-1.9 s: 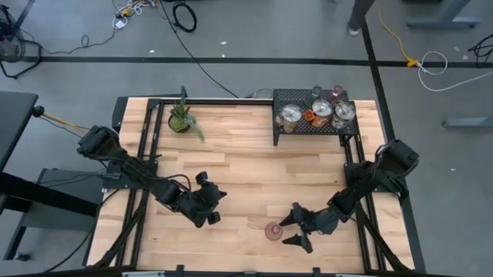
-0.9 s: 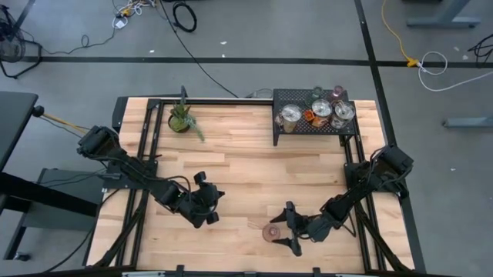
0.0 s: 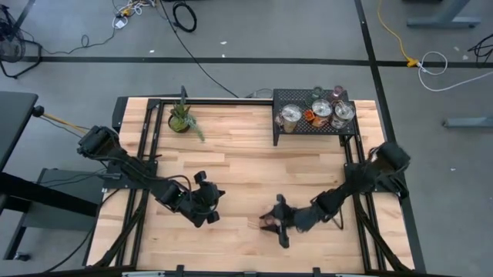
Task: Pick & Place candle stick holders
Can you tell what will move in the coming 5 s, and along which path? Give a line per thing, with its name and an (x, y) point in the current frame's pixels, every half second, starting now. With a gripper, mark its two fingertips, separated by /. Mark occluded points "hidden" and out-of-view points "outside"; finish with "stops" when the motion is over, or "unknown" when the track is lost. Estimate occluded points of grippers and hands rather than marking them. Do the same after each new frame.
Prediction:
pink glass candlestick holder: (270, 220) (278, 171) (286, 122) (289, 101) (288, 98) stops
robot's left gripper: (226, 192)/(226, 193) (226, 193)/(227, 193) (226, 194)/(227, 195) (226, 195)/(226, 196) (226, 196)/(226, 196) (226, 196)/(227, 196) (226, 196)/(227, 196) (226, 196)/(227, 196) (226, 196)/(227, 196) (229, 191)/(229, 192) (232, 180)/(232, 181)
robot's right gripper: (260, 228)/(260, 220) (273, 139)/(276, 131) (278, 81)/(283, 76) (280, 76)/(286, 73) (283, 78)/(289, 76) (284, 82)/(290, 80) (285, 83)/(290, 81) (283, 83)/(292, 80) (290, 74)/(296, 72) (291, 130)/(290, 125) (293, 174)/(293, 171)

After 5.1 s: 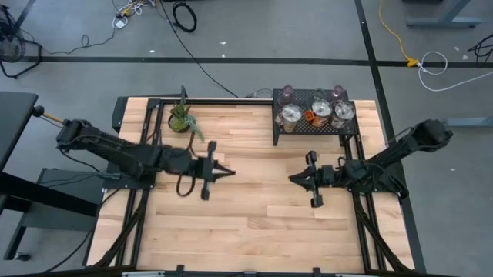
robot's left gripper: (236, 173)/(236, 174) (233, 165)/(233, 165) (230, 168)/(230, 169) (219, 158)/(219, 159) (180, 144)/(180, 145) (142, 135)/(142, 136) (119, 131)/(119, 132) (120, 131)/(119, 132) (144, 143)/(144, 144) (189, 160)/(189, 161) (194, 161)/(194, 161)
robot's right gripper: (289, 178)/(289, 176) (280, 167)/(280, 167) (280, 164)/(281, 163) (287, 158)/(288, 157) (305, 152)/(305, 151) (319, 145)/(319, 144) (338, 133)/(337, 132) (324, 139)/(324, 138) (314, 149)/(314, 148) stops

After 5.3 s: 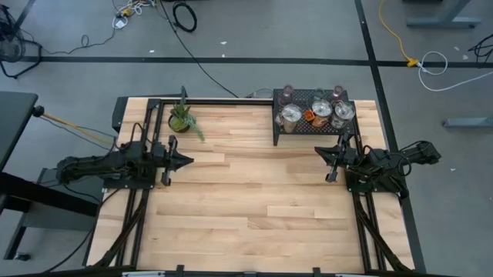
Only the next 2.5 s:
robot's left gripper: (194, 161)/(194, 162) (192, 172)/(192, 173) stops

